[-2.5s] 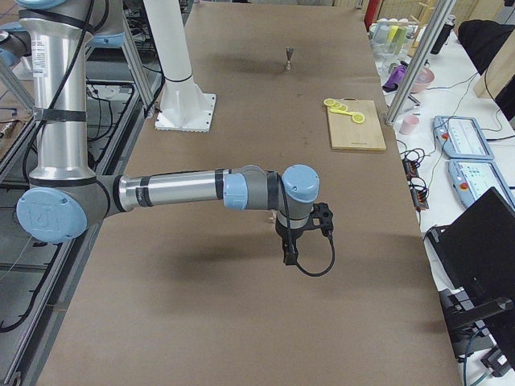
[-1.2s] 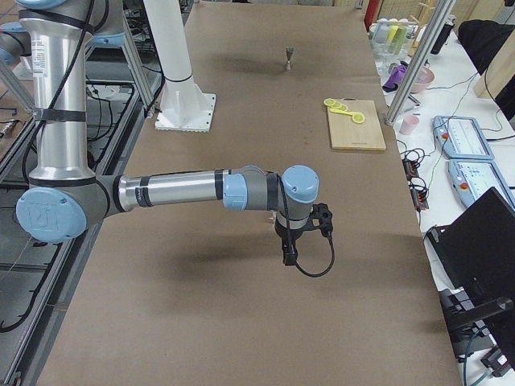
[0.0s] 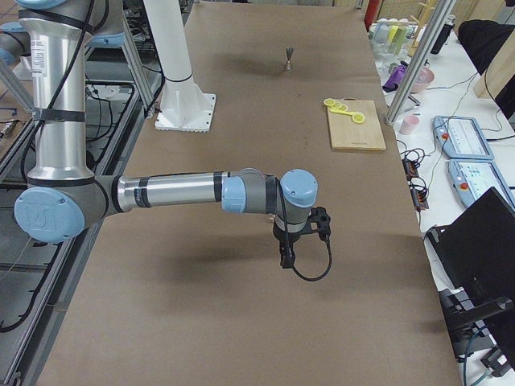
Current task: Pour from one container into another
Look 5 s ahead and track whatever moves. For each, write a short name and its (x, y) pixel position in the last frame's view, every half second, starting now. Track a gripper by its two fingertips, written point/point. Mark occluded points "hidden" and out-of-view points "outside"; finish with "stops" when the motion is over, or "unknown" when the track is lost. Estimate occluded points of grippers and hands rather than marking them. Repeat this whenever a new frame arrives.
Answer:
robot's left gripper: outside outside outside outside outside/(302, 3) (309, 9)/(306, 17) (308, 24)/(305, 33) (301, 33)/(300, 42) (299, 39)/(297, 47) (297, 44)/(296, 52) (295, 47)/(294, 55)
robot's right gripper: (280, 236)/(284, 264) (282, 234)/(288, 261) (281, 233)/(291, 259) (275, 237)/(289, 262) (276, 233)/(293, 254) (274, 225)/(293, 243) (273, 214)/(293, 230) (270, 213)/(291, 226) (266, 218)/(287, 228) stops

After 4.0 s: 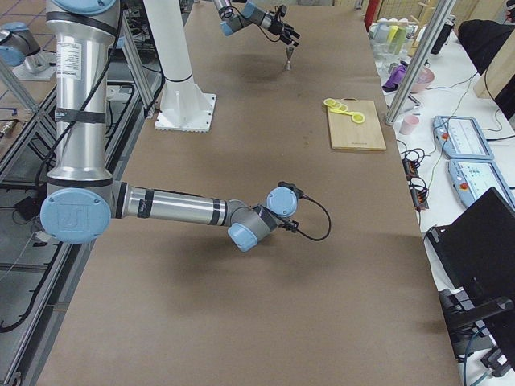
robot's left gripper: (299, 39)/(297, 47) (297, 44)/(296, 52) (295, 47)/(294, 55) (292, 50)/(291, 58) (292, 52)/(292, 61) (292, 56)/(293, 64) (291, 58)/(292, 65) stops

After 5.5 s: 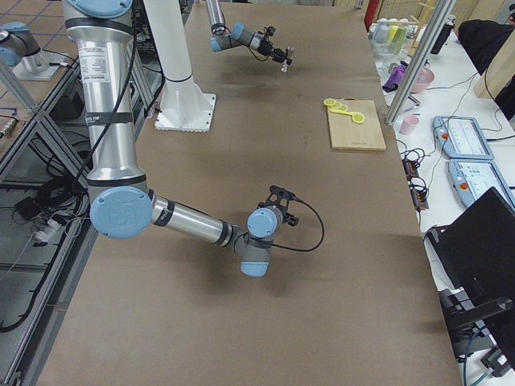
metal jigger: (287, 60) (290, 71) (292, 82) (289, 92) (283, 101) (284, 108) (286, 112) (286, 113) hidden hidden hidden
robot's left gripper: (291, 65)/(290, 66) (291, 75)/(289, 77) (297, 89)/(294, 91) (288, 104)/(284, 105) (284, 111)/(280, 112) (285, 119)/(281, 119) (288, 123)/(284, 124) stops
robot's right gripper: (271, 208)/(292, 217) (270, 209)/(291, 218) (270, 210)/(289, 218) (274, 212)/(284, 216) (275, 204)/(286, 208) (290, 185)/(302, 189) (301, 174)/(312, 179) (311, 167)/(323, 170) (319, 149)/(331, 151) (307, 137)/(318, 140) (296, 130)/(307, 133)

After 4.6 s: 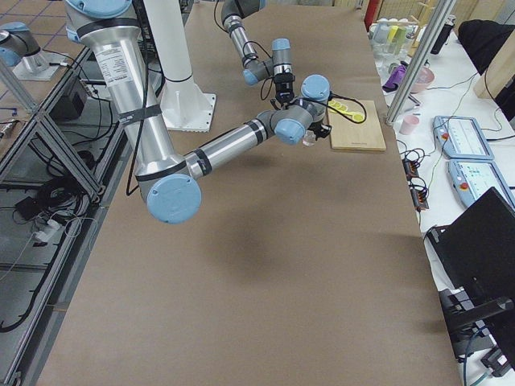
small clear glass cup: (309, 138) (301, 130) (295, 122) (291, 117) (288, 115) (284, 114) (282, 112) (282, 111) (284, 110) stops
robot's right gripper: (305, 136)/(316, 139) (295, 130)/(306, 133) (291, 123)/(302, 126) (287, 119)/(298, 120) (283, 117)/(293, 119) (280, 115)/(290, 118) (278, 113)/(288, 117) (277, 113)/(287, 117) (279, 113)/(289, 117) (282, 111)/(292, 115) (282, 111)/(292, 114)

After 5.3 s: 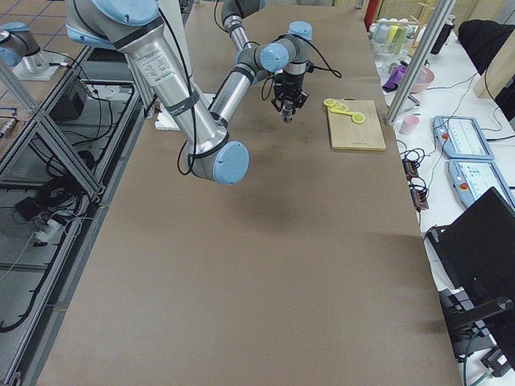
metal jigger: (286, 113) (286, 113) (286, 113) (286, 113) (286, 113) (286, 113) hidden hidden hidden hidden (301, 62)
small clear glass cup: (287, 108) (287, 107) (287, 107) (288, 106) (288, 105) (288, 105) (291, 111) (293, 116) hidden hidden hidden
robot's left gripper: (290, 123)/(285, 124) (290, 123)/(285, 124) (289, 123)/(285, 124) (289, 123)/(285, 124) (289, 123)/(285, 123) (289, 123)/(285, 123) (291, 121)/(287, 122) (295, 115)/(290, 116) (297, 103)/(293, 104) (302, 90)/(298, 91) (303, 75)/(300, 76)
robot's right gripper: (283, 111)/(293, 115) (283, 111)/(293, 115) (282, 110)/(292, 114) (282, 110)/(292, 114) (283, 108)/(293, 112) (283, 108)/(294, 112) (287, 110)/(297, 113) (290, 113)/(300, 116) (289, 132)/(300, 137) (286, 161)/(297, 165) (284, 195)/(296, 200)

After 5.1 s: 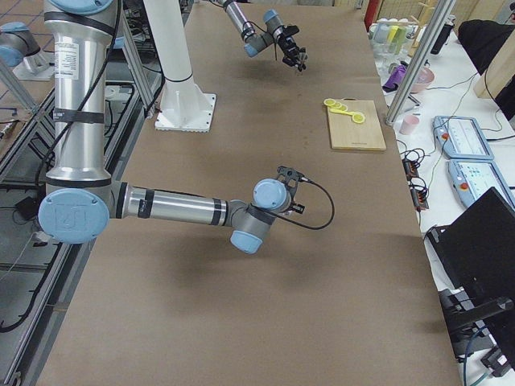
metal jigger: (301, 62) (298, 53) (294, 45) (289, 46) (287, 44) (285, 41) (283, 41) stops
robot's left gripper: (304, 71)/(301, 73) (305, 55)/(303, 57) (298, 50)/(297, 52) (292, 50)/(291, 52) (288, 49)/(287, 51) (288, 46)/(287, 48) (286, 44)/(286, 45) (285, 41)/(284, 45) (285, 40)/(283, 46) (285, 38)/(281, 46) (284, 32)/(280, 40)
robot's right gripper: (282, 202)/(294, 207) (278, 220)/(290, 226) (281, 227)/(292, 233) (290, 225)/(301, 230) (292, 218)/(304, 223) (289, 215)/(300, 220) (287, 217)/(298, 221) (286, 215)/(299, 220) (280, 214)/(301, 223) (273, 217)/(294, 228) (268, 228)/(288, 241)

